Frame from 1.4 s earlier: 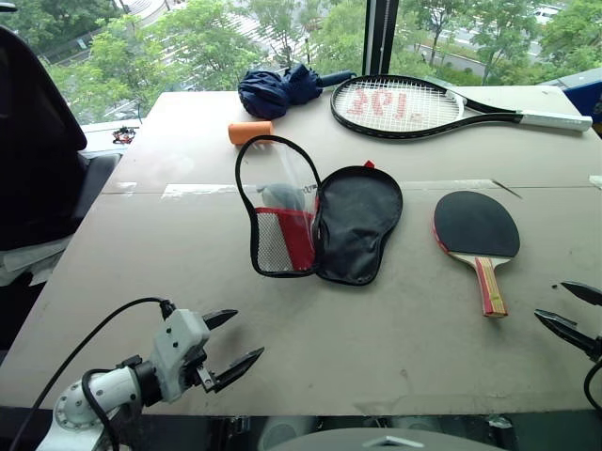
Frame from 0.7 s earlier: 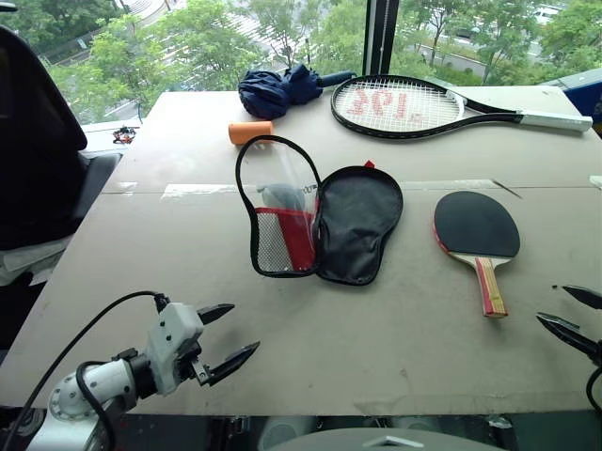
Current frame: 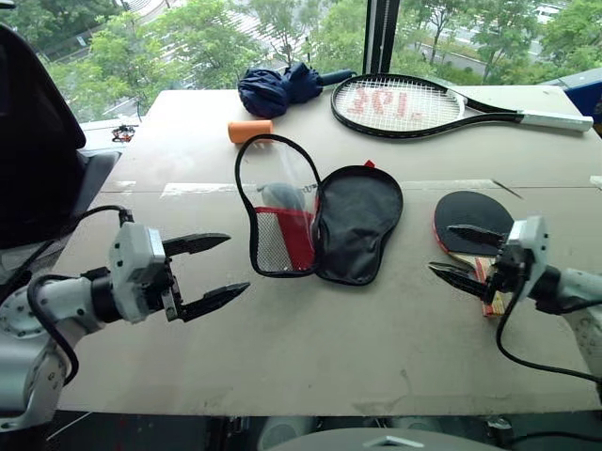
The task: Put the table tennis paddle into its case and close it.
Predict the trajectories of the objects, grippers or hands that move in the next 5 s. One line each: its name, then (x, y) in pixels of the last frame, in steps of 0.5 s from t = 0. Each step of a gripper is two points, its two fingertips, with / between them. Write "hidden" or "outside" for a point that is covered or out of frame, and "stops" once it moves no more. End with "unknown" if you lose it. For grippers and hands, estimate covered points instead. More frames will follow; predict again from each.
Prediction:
table tennis paddle: (479, 241) (479, 241) (479, 241) (479, 241) (479, 241) (479, 241) (479, 241) (435, 200) (426, 186) (395, 182) (358, 212)
red and black paddle case: (318, 218) (319, 225) (319, 232) (328, 247) (336, 255) (337, 256) (337, 256) (319, 250) (323, 249) stops
left gripper: (231, 237)/(250, 283) (220, 231)/(238, 281) (209, 226)/(225, 278) (214, 223)/(227, 281) (234, 220)/(244, 279) (256, 214)/(263, 274) (275, 212)/(276, 275) (272, 210)/(274, 271) (267, 212)/(270, 272) (261, 211)/(265, 272) (258, 212)/(263, 271)
right gripper: (447, 227)/(428, 265) (423, 239)/(411, 264) (400, 250)/(394, 262) (399, 264)/(397, 267) (411, 268)/(410, 273) (485, 251)/(460, 267) (483, 286)/(455, 299) (474, 255)/(455, 261) (464, 241)/(446, 248) (432, 236)/(415, 243) (393, 258)/(377, 266)

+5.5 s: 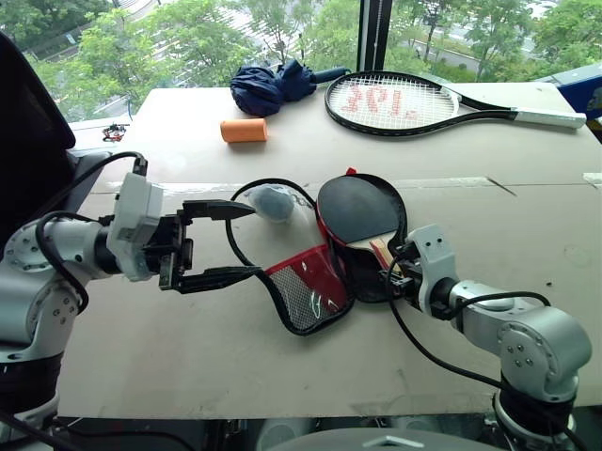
table tennis paddle: (361, 221) (364, 219) (364, 219) (366, 219) (373, 220) (373, 220) (373, 220) (373, 220) (363, 219) (360, 221) (365, 250)
red and black paddle case: (325, 248) (328, 246) (328, 246) (330, 246) (342, 241) (375, 225) (375, 228) (374, 230) (366, 229) (363, 228) (368, 262)
left gripper: (256, 210)/(262, 269) (257, 209)/(263, 266) (237, 231)/(248, 282) (239, 248)/(255, 288) (286, 225)/(299, 262) (349, 186)/(363, 224) (324, 192)/(337, 235) (297, 195)/(309, 244) (285, 199)/(298, 251) (266, 209)/(281, 257) (261, 213)/(276, 262)
right gripper: (395, 265)/(379, 272) (396, 261)/(379, 268) (428, 244)/(397, 263) (470, 238)/(444, 271) (502, 247)/(478, 285) (512, 243)/(485, 279) (470, 226)/(444, 251) (431, 224)/(406, 237) (388, 231)/(386, 236) (387, 238)/(385, 242) (395, 272)/(392, 275)

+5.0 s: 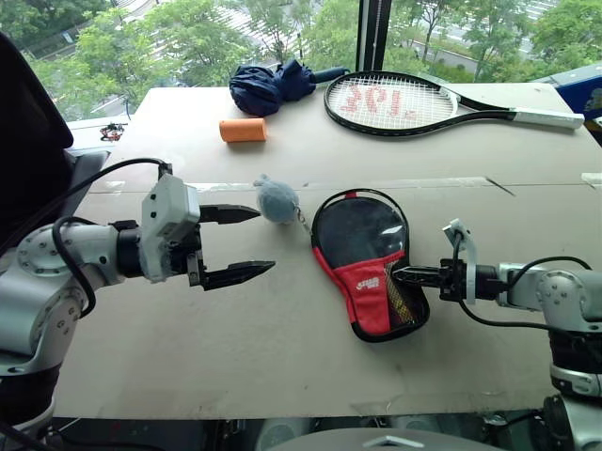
table tennis paddle: (365, 250) (366, 262) (366, 264) (366, 264) (366, 264) (366, 264) (372, 264) (377, 266) stops
red and black paddle case: (368, 262) (368, 274) (368, 276) (368, 276) (369, 276) (372, 276) (375, 277) stops
blue-grey plush keychain: (277, 200) (292, 196) (295, 195) (295, 195) (302, 191) (320, 179) (369, 168) (444, 192) (466, 238) (473, 259) (474, 254)
left gripper: (261, 213)/(276, 262) (259, 220)/(271, 271) (250, 193)/(268, 233) (261, 179)/(281, 205) (284, 185)/(294, 196) (311, 182)/(313, 186) (363, 170)/(364, 176) (436, 190)/(433, 198) (452, 226)/(448, 239) (462, 238)/(459, 266) (433, 240)/(432, 266)
right gripper: (395, 272)/(392, 275) (400, 275)/(395, 279) (404, 249)/(386, 280) (377, 251)/(361, 291) (372, 253)/(357, 293) (374, 253)/(358, 294) (375, 257)/(359, 298) (375, 261)/(356, 301) (372, 263)/(354, 304) (381, 261)/(362, 302) (431, 246)/(409, 282)

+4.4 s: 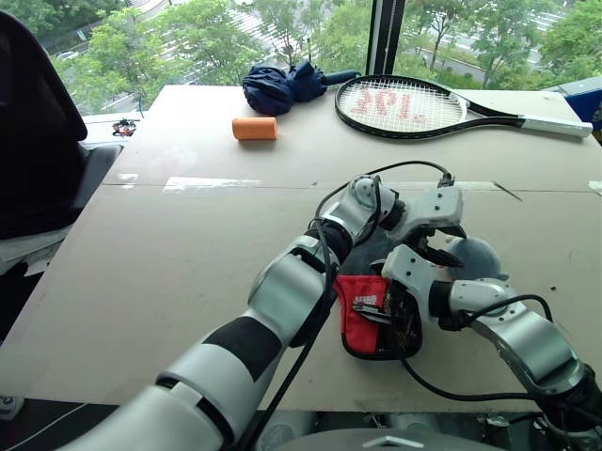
table tennis paddle: (377, 266) (377, 266) (377, 266) (377, 266) (383, 268) (389, 270) (391, 271) (388, 271) (388, 271) (381, 270) (375, 269)
red and black paddle case: (378, 279) (378, 279) (378, 279) (378, 279) (384, 281) (390, 282) (392, 283) (388, 283) (388, 283) (382, 282) (376, 281)
blue-grey plush keychain: (473, 260) (473, 255) (474, 250) (474, 246) (478, 311) (481, 376) (495, 421) (490, 315) (464, 287) (460, 283) (456, 280)
left gripper: (468, 238)/(465, 266) (439, 240)/(438, 266) (410, 242)/(411, 266) (386, 243)/(388, 266) (392, 246)/(395, 269) (398, 249)/(401, 271) (401, 250)/(404, 273) (397, 250)/(400, 272) (397, 251)/(400, 273) (341, 232)/(350, 255) (285, 212)/(300, 236)
right gripper: (371, 264)/(353, 305) (421, 249)/(400, 286) (472, 234)/(447, 267) (508, 224)/(482, 254) (503, 292)/(485, 318) (499, 360)/(488, 381) (519, 422)/(513, 442) (509, 308)/(505, 323) (483, 258)/(470, 299) (501, 254)/(486, 289) (520, 249)/(502, 280)

